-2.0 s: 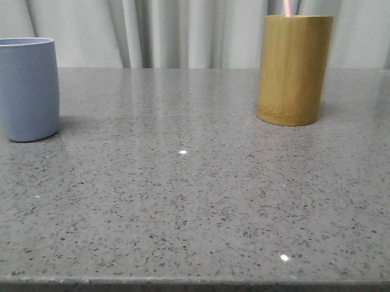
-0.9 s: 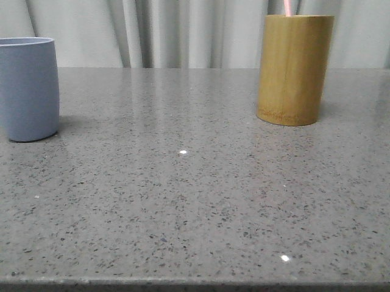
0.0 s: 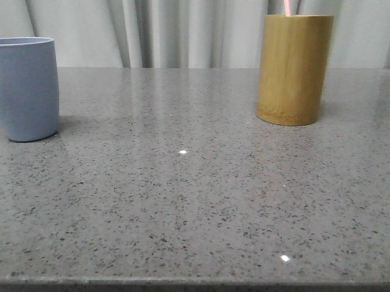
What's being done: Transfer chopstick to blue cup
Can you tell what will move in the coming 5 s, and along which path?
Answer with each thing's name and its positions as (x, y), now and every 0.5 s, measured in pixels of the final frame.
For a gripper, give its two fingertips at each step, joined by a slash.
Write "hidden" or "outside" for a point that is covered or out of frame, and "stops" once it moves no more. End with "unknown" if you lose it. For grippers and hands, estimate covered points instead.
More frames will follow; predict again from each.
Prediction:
blue cup: (26, 89) (26, 89) (26, 89) (26, 89) (26, 89) (26, 89) (30, 79) (64, 56) (131, 66) (183, 75) (183, 75)
black gripper: outside outside outside outside outside (0, 67)/(22, 61) (0, 57)/(10, 53) (31, 38)/(39, 35) (104, 49)/(113, 45) (151, 49)/(177, 48) outside

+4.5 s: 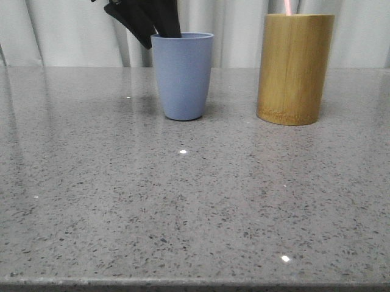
pink chopstick: (291, 35) (291, 35) (291, 35) (291, 35) (291, 35) (291, 35) (292, 31) (295, 10) hidden (192, 1) (188, 14)

